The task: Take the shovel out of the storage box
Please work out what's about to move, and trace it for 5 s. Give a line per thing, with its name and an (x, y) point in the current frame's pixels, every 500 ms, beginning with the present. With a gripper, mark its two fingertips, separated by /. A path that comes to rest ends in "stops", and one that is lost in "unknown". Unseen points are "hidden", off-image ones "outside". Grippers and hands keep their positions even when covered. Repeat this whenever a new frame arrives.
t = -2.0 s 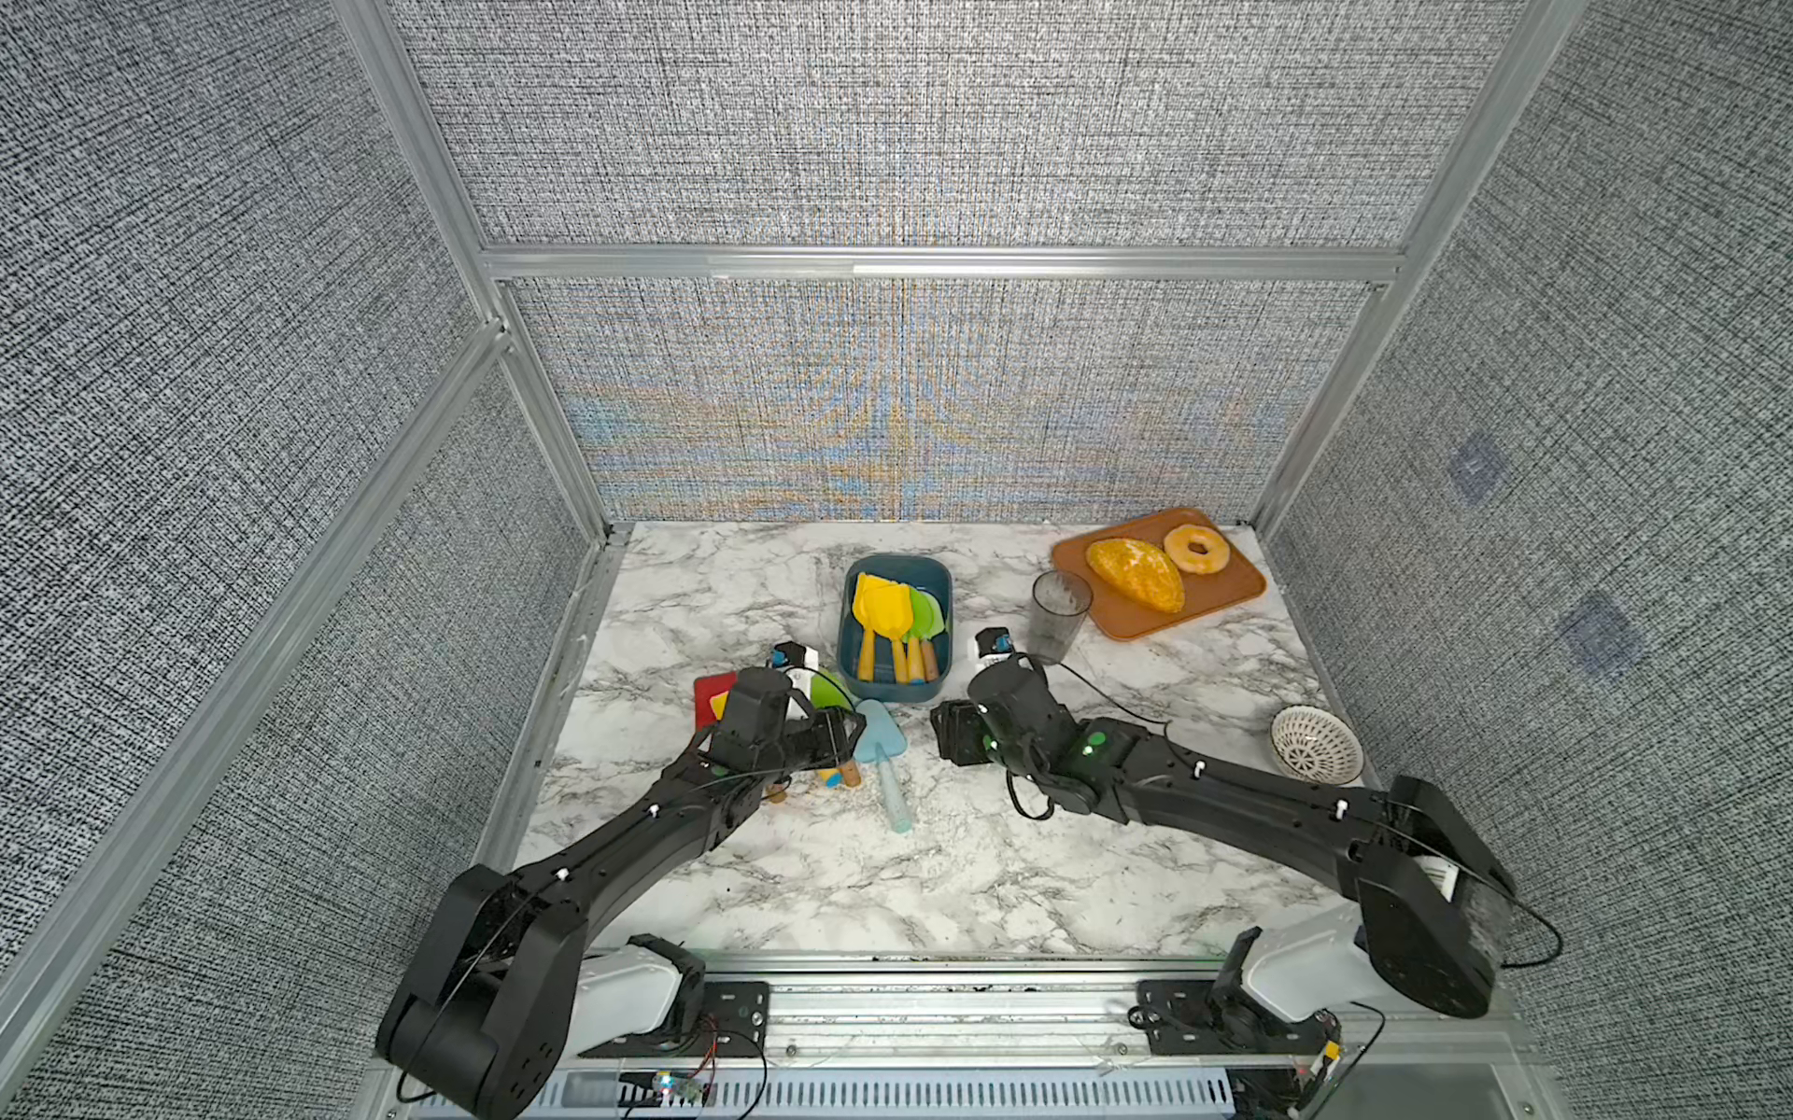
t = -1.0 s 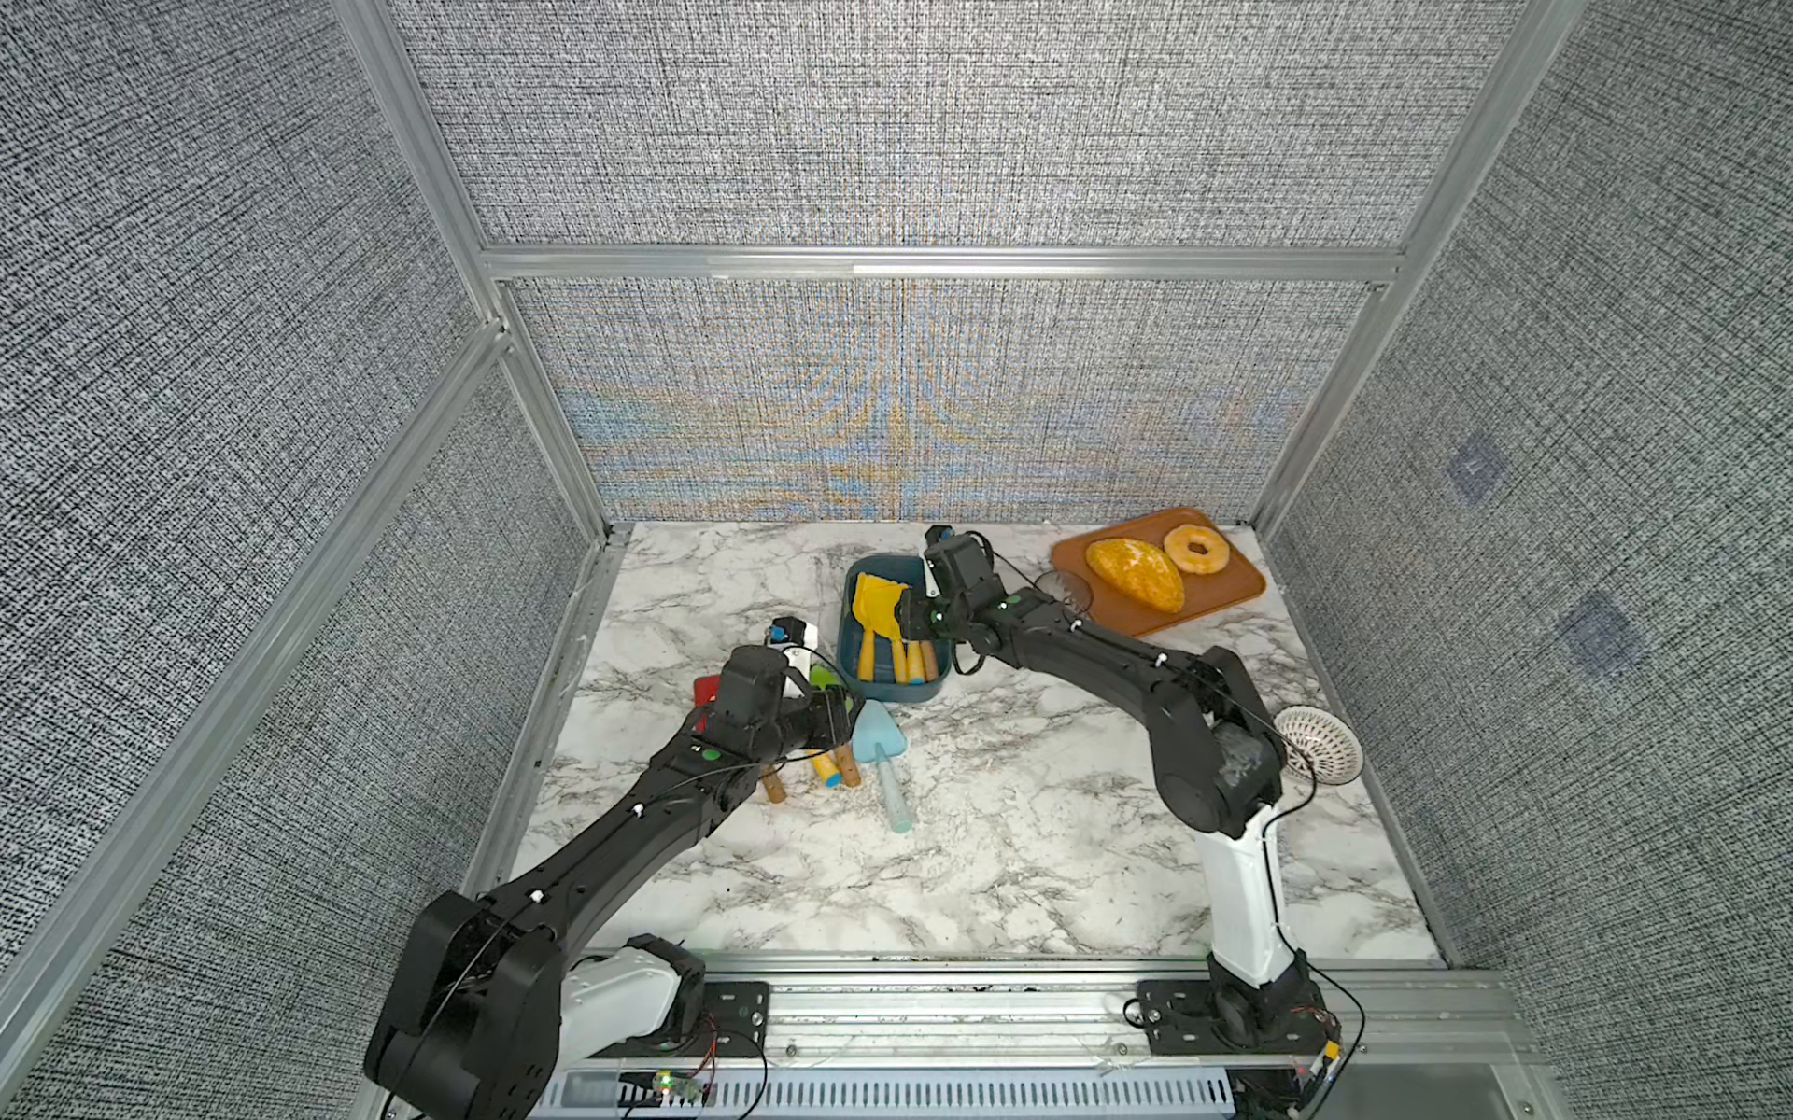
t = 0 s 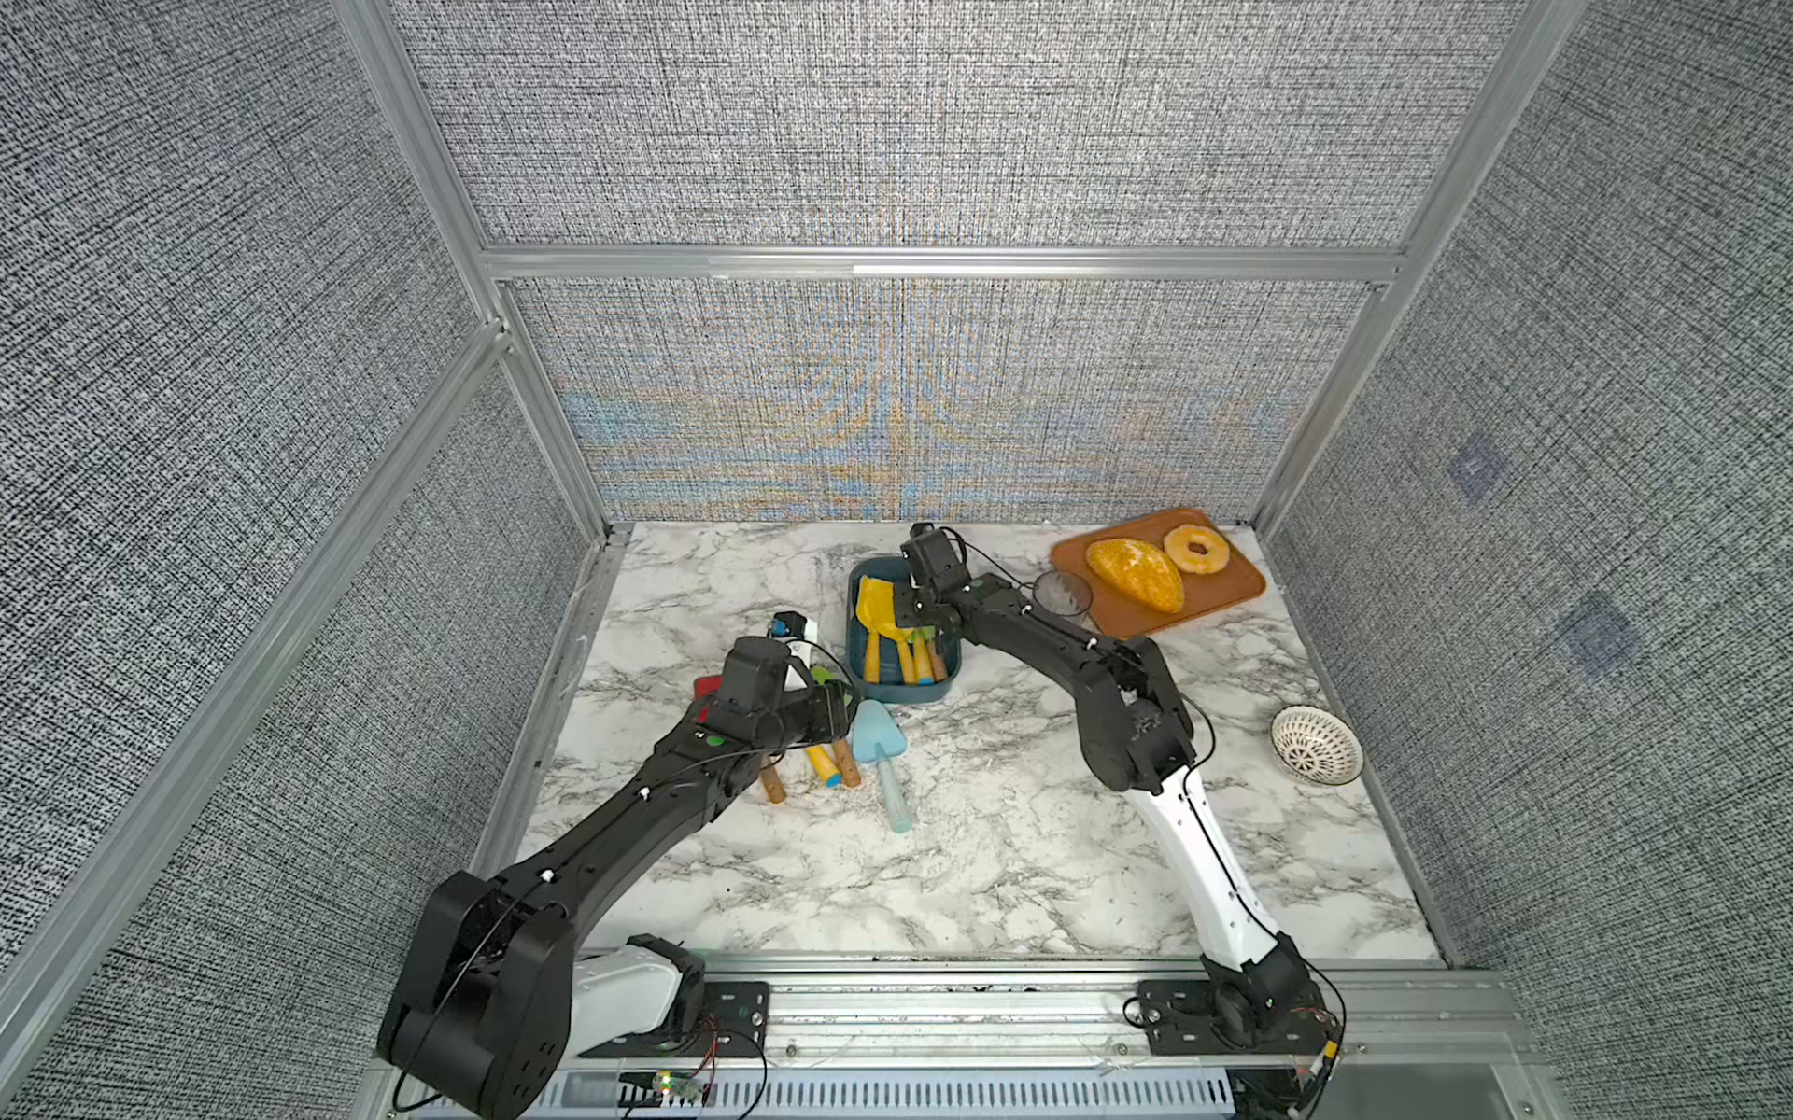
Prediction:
robot's right gripper: (900, 600)/(924, 598) (905, 602)/(917, 601) (907, 594)/(909, 594) (917, 590)/(919, 590) (937, 585)/(938, 585) (937, 562)/(939, 562) (909, 617)/(940, 616) (905, 608)/(927, 614) (913, 616)/(937, 624) (929, 622)/(950, 629) (932, 615)/(947, 619)

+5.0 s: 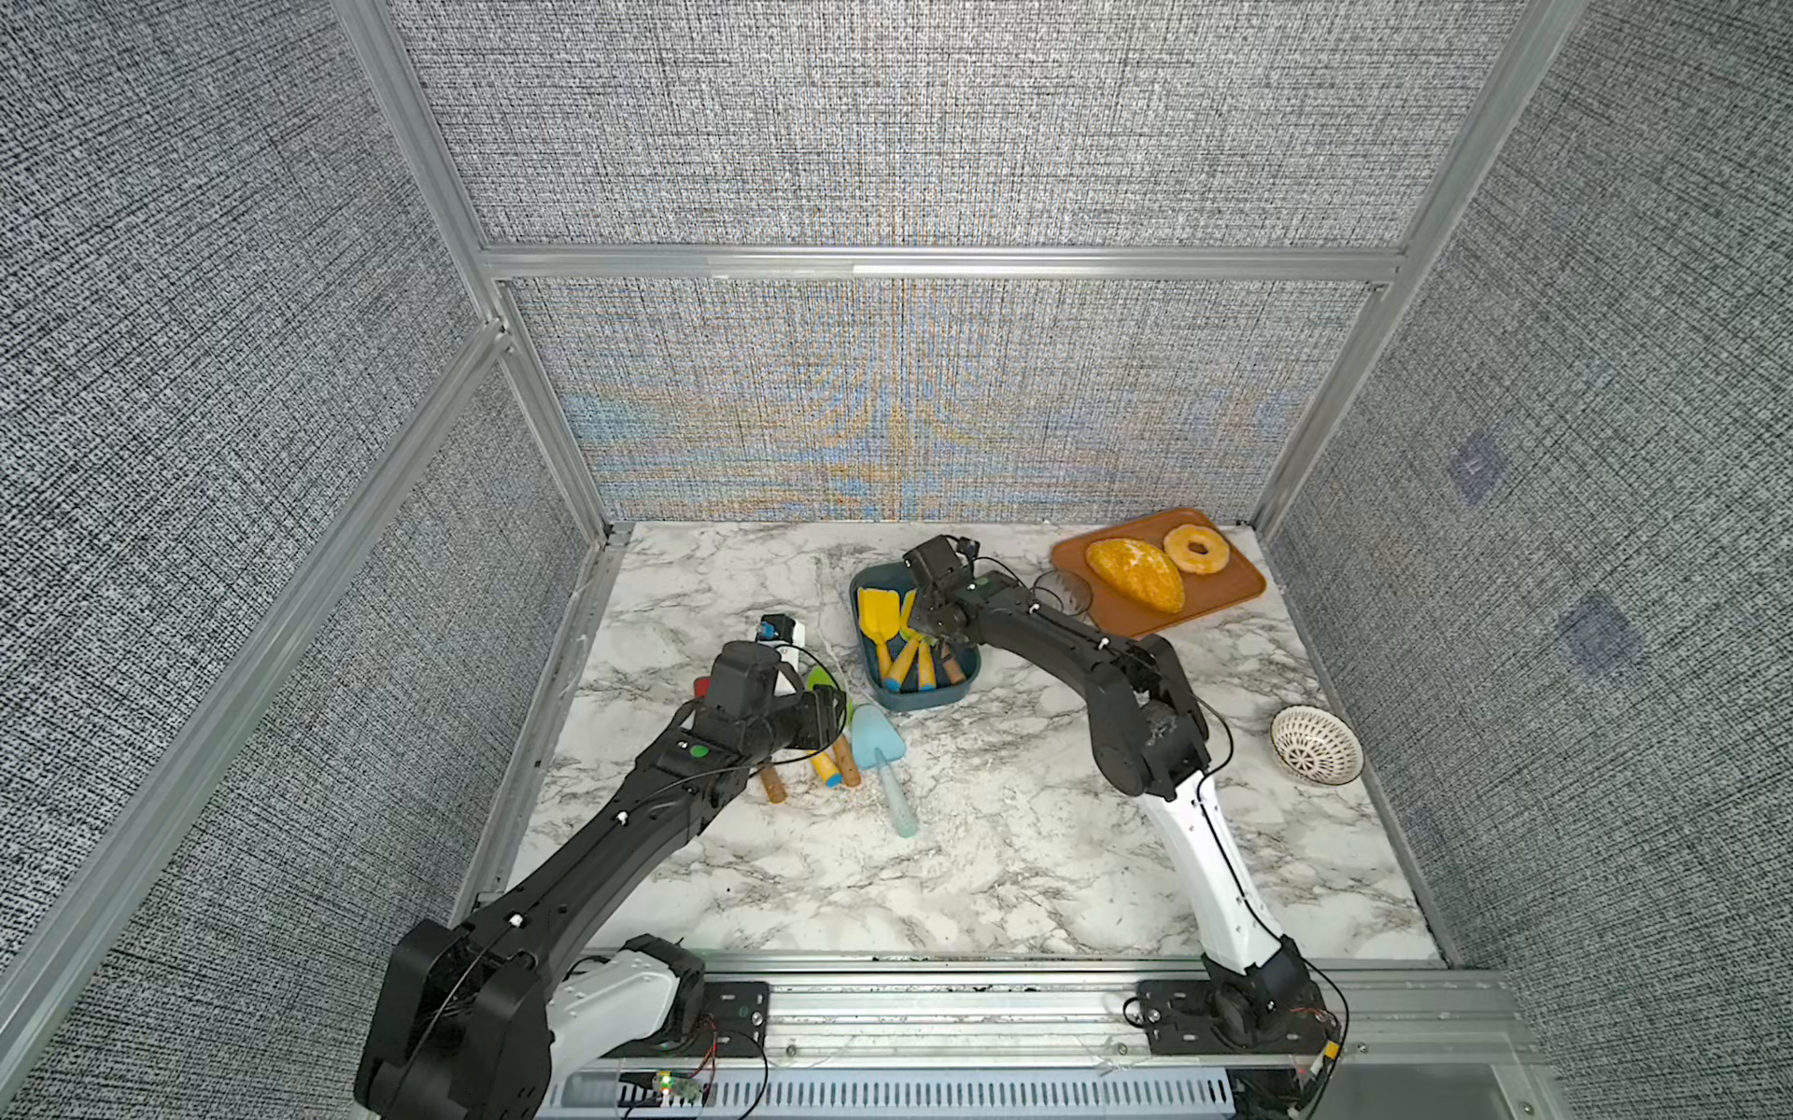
yellow shovel: (916, 636) (913, 628) (912, 631) (928, 686) (944, 741) (945, 768) stops
robot's right gripper: (932, 614)/(946, 618) (936, 608)/(937, 608) (933, 580)/(934, 580) (954, 597)/(956, 597) (977, 701)/(978, 700) (958, 744)/(959, 744) (950, 738)/(952, 738) (936, 739)/(959, 738) (929, 659)/(959, 657) (898, 605)/(923, 605) (903, 615)/(919, 616)

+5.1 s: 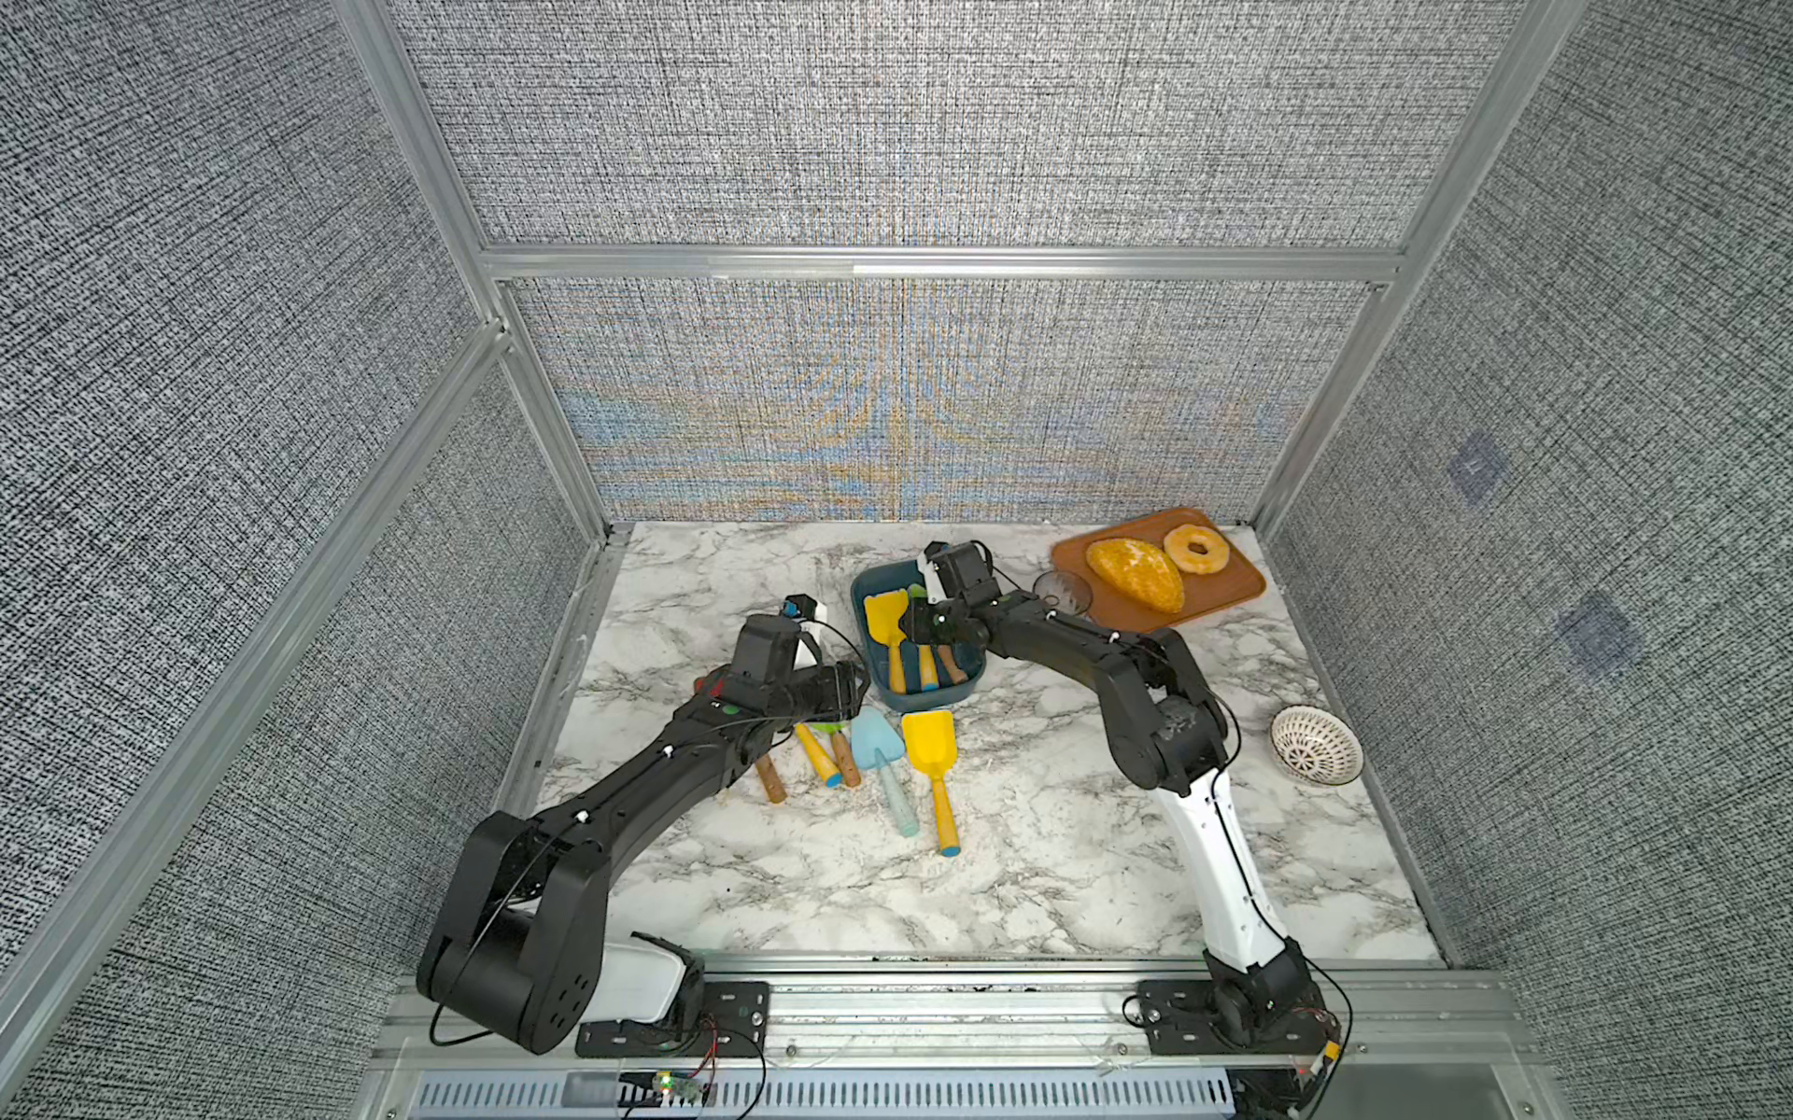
yellow shovel: (891, 630) (891, 623) (906, 617) (955, 689) (996, 771) (990, 769) stops
robot's left gripper: (829, 679)/(868, 679) (831, 680)/(869, 680) (827, 675)/(865, 675) (845, 696)/(879, 696) (851, 701)/(885, 702) (852, 697)/(886, 698) (853, 694)/(887, 695) (853, 686)/(888, 688) (867, 658)/(902, 658) (885, 639)/(919, 638) (890, 620)/(921, 617)
robot's right gripper: (901, 621)/(916, 621) (902, 615)/(903, 615) (916, 578)/(917, 578) (971, 673)/(972, 673) (1017, 754)/(1019, 754) (1004, 747)/(1005, 747) (995, 743)/(996, 743) (983, 740)/(1004, 743) (1004, 721)/(1034, 724) (974, 633)/(1004, 633) (953, 610)/(980, 606)

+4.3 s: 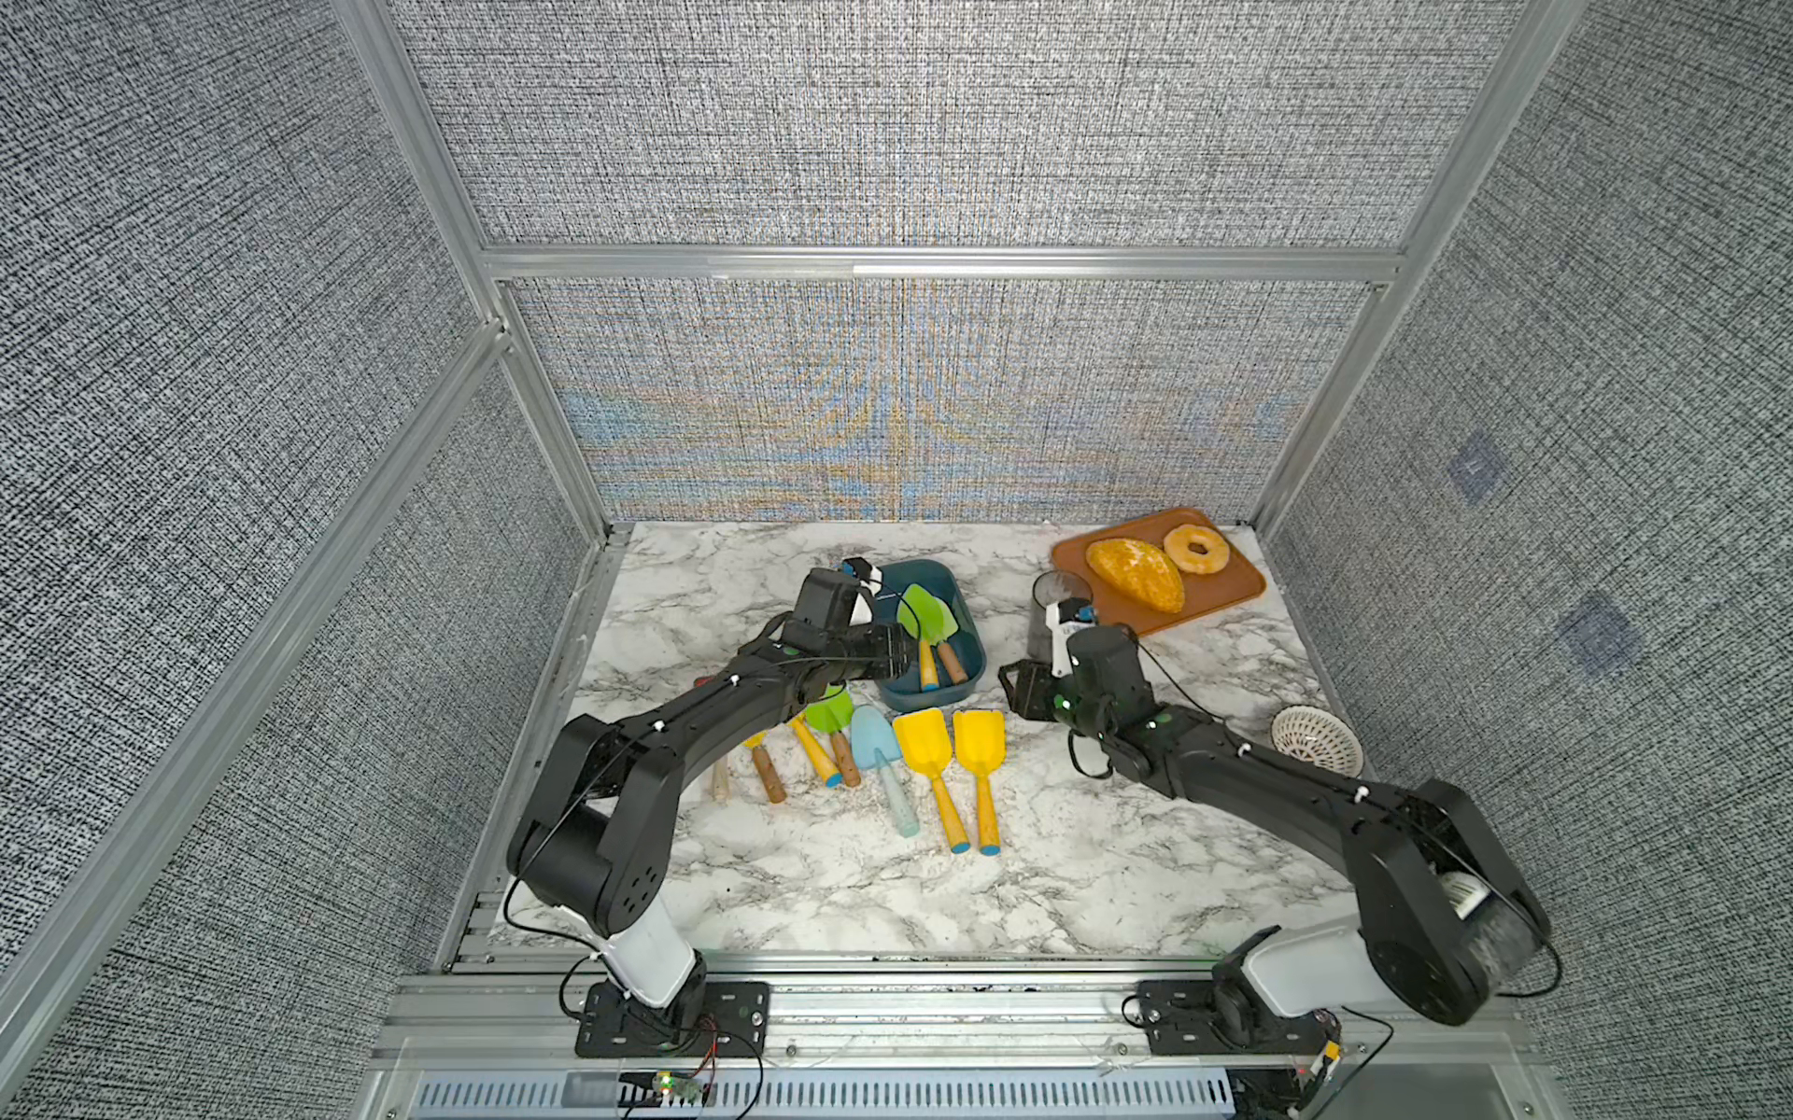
green shovel with yellow handle: (924, 627) (924, 627) (924, 627) (924, 627) (924, 627) (924, 627) (931, 594) (927, 582) (937, 552) stops
robot's left gripper: (883, 647)/(916, 646) (887, 619)/(921, 616) (902, 634)/(929, 630) (909, 658)/(940, 653) (918, 661)/(941, 659) (919, 664)/(931, 663) (918, 655)/(932, 654) (916, 618)/(931, 618) (928, 595)/(942, 594) stops
robot's right gripper: (1000, 672)/(1029, 675) (945, 608)/(972, 605) (955, 620)/(978, 617) (987, 618)/(1009, 618) (999, 617)/(1020, 619) (992, 610)/(1011, 609) (994, 608)/(1013, 606) (994, 601)/(1015, 600) (939, 650)/(960, 651) (922, 642)/(942, 648) (922, 639)/(938, 644)

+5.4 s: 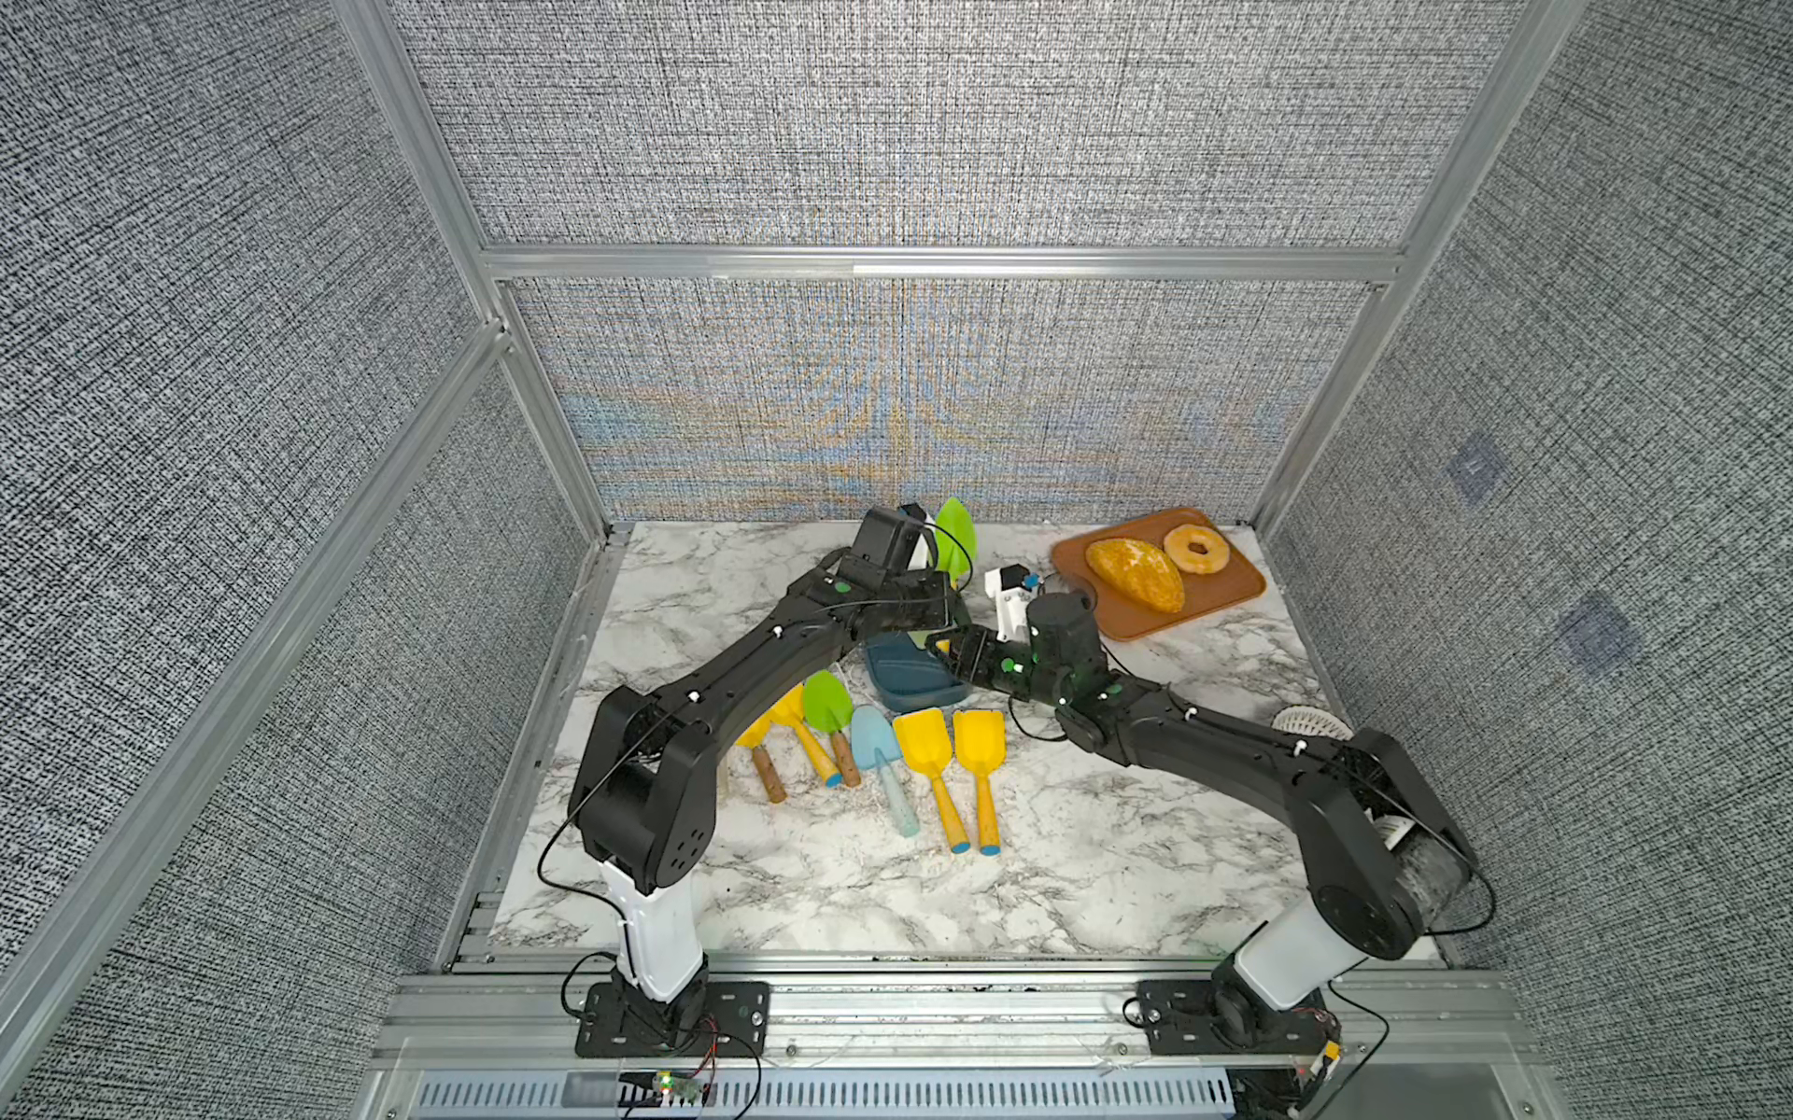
green shovel with yellow handle: (952, 563) (959, 579) (996, 643) (1023, 709) (1035, 748) stops
robot's left gripper: (944, 602)/(958, 601) (929, 609)/(962, 608) (890, 629)/(925, 628) (901, 632)/(933, 632) (906, 634)/(938, 634) (908, 633)/(939, 633) (909, 636)/(940, 635) (910, 636)/(940, 635) (908, 624)/(941, 623) (899, 630)/(933, 628) (913, 656)/(949, 653)
robot's right gripper: (927, 640)/(941, 645) (938, 647)/(948, 650) (991, 733)/(1002, 734) (1033, 805)/(1042, 810) (1036, 817)/(1042, 825) (1033, 821)/(1039, 829) (1026, 823)/(1036, 836) (1008, 801)/(1023, 812) (1029, 771)/(1048, 779) (1001, 659)/(1021, 663) (997, 624)/(1019, 627)

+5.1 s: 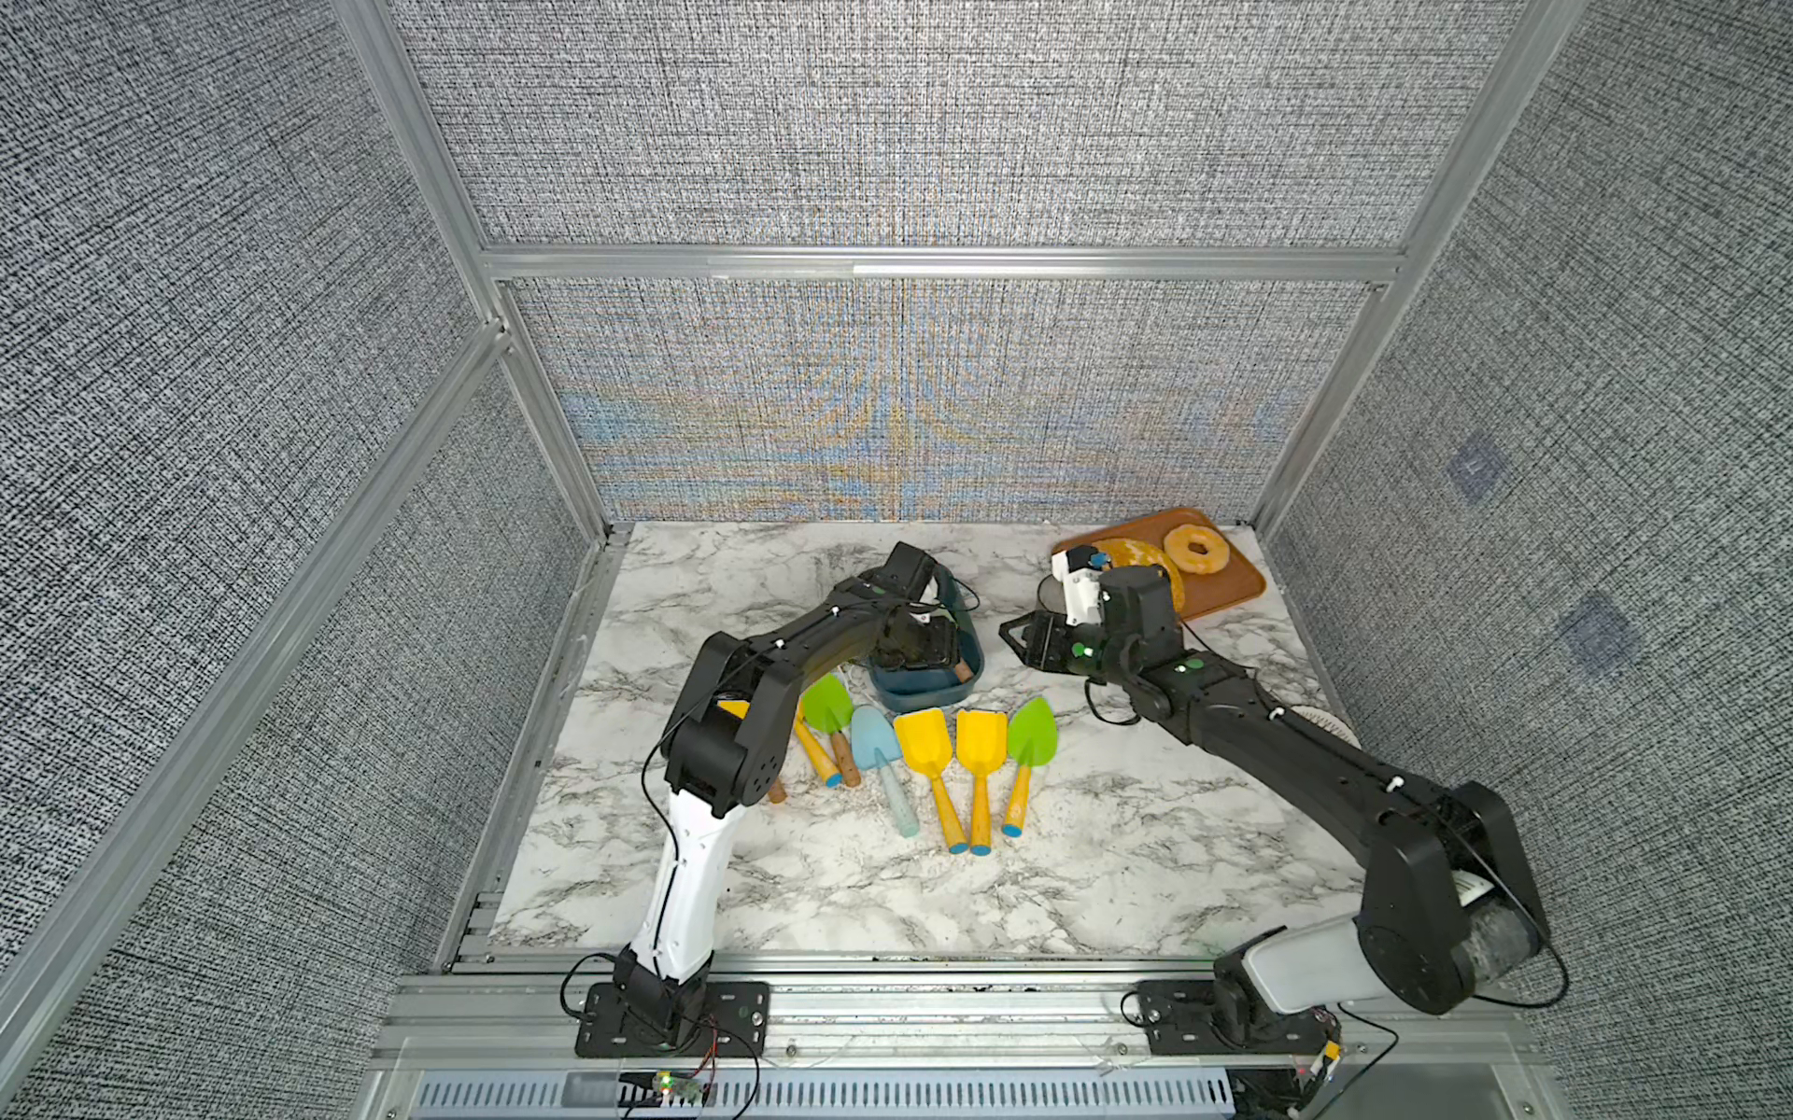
pale green shovel with wooden handle: (938, 636) (942, 635) (947, 633) (939, 631) (927, 639) (932, 644) (937, 650) (952, 660) (964, 666) (969, 669) (1051, 708)
robot's left gripper: (922, 659)/(957, 657) (932, 656)/(963, 654) (941, 653)/(956, 652) (927, 658)/(940, 658) (916, 635)/(930, 636) (907, 638)/(922, 639) (924, 683)/(940, 685) (942, 697)/(957, 699) (955, 701)/(970, 703) (952, 700)/(979, 703) (913, 709)/(959, 717)
robot's right gripper: (1001, 628)/(1023, 632) (1023, 632)/(1043, 636) (1027, 632)/(1046, 636) (1028, 630)/(1047, 634) (1019, 631)/(1038, 636) (983, 685)/(1004, 686) (957, 747)/(980, 744) (949, 757)/(971, 756) (943, 746)/(959, 745) (955, 744)/(959, 744) (1039, 784)/(1046, 787)

